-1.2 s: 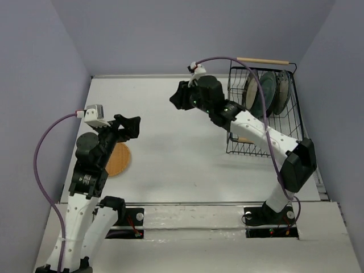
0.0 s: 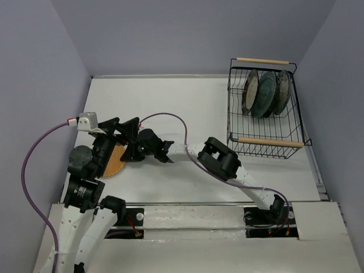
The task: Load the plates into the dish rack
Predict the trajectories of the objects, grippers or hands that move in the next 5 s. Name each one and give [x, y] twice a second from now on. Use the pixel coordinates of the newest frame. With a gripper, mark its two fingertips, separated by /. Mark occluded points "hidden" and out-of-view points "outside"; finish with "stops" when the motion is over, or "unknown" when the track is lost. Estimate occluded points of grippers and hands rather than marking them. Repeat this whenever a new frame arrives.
orange woven plate: [108, 159] [136, 124] hidden hidden [242, 94] [241, 96] hidden [239, 91] [239, 92] [240, 96] [241, 96]
robot's left gripper: [119, 117]/[138, 117] [117, 117]/[136, 116] [120, 117]/[138, 118] [123, 117]/[142, 118] [126, 117]/[144, 118] stops
robot's right gripper: [122, 160]/[123, 160] [138, 140]/[139, 140] [245, 70]/[245, 70] [245, 88]/[245, 88] [250, 93]/[250, 93] [251, 92]/[251, 93] [250, 87]/[250, 87] [246, 92]/[246, 92] [243, 86]/[248, 87] [239, 87]/[248, 88] [238, 80]/[253, 81]

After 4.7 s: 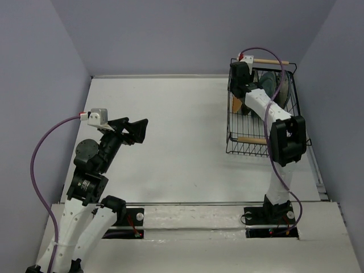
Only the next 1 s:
robot's right gripper: [239, 86]/[248, 86] [237, 74]/[255, 75] [254, 96]/[272, 90]

